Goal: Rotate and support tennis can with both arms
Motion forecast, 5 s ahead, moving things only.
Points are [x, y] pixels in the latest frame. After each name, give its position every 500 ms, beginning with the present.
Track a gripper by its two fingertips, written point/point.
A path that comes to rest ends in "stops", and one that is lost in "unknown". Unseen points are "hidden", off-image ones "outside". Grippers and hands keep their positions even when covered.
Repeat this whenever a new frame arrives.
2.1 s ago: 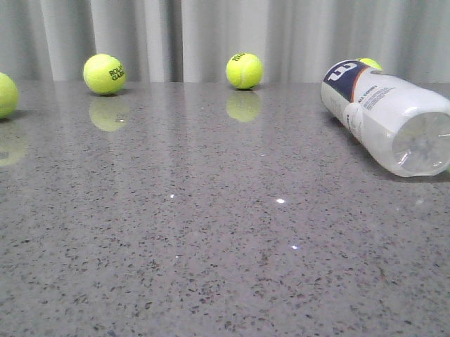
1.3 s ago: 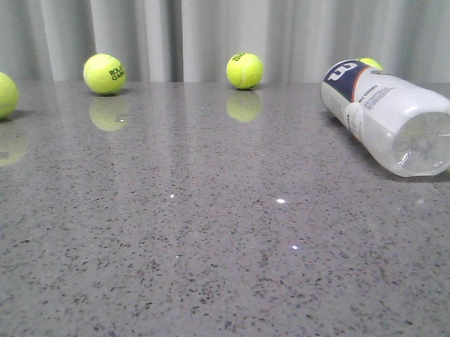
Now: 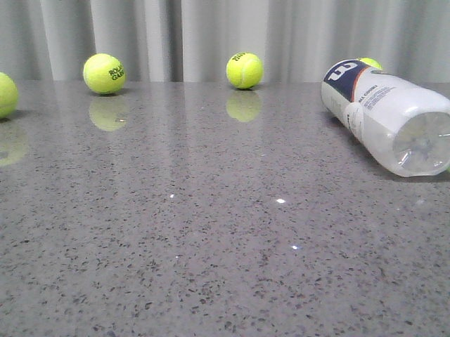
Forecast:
white and blue tennis can: [384, 115] [384, 115] [387, 114] [391, 113] [359, 111] [304, 108] [260, 106] [261, 107] [262, 109] [263, 111] [263, 114]
robot's right gripper: outside outside [355, 63]/[405, 67] [353, 92]/[394, 96] [330, 20]/[366, 21] [246, 57]/[247, 35] [242, 111]/[236, 85] [246, 116]/[237, 86] [247, 102]/[238, 71] [252, 94]/[242, 64] [257, 90]/[246, 61]

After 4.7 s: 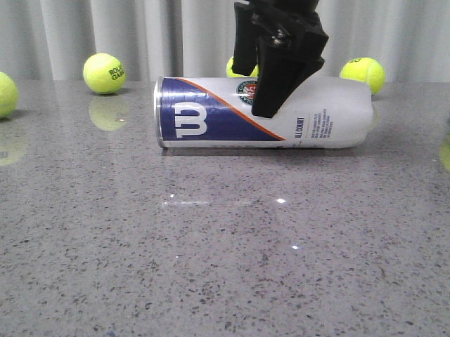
robot's right gripper: [255, 97]/[244, 67] [262, 87]/[249, 58] [267, 91]/[256, 64] outside outside outside outside outside outside outside outside

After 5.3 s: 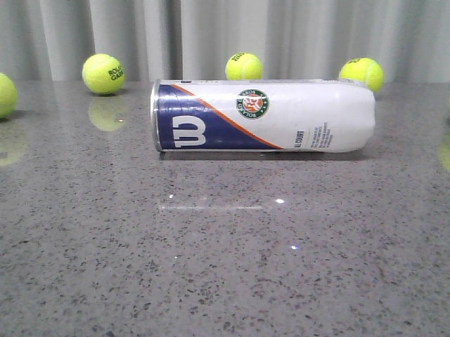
white and blue tennis can: [262, 116] [262, 115] [262, 115] [262, 115] [262, 115] [262, 115] [262, 115] [262, 107] [251, 72] [172, 10] [41, 39]
robot's left gripper: outside outside outside outside [3, 61]/[42, 17] [94, 91]/[115, 43] [157, 117]/[179, 68] [178, 89]/[186, 66] [179, 48]/[180, 46] outside outside

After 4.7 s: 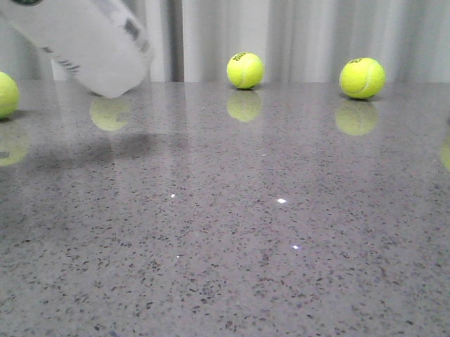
white and blue tennis can: [67, 21] [24, 51] [8, 76] [4, 72] [5, 67] stops

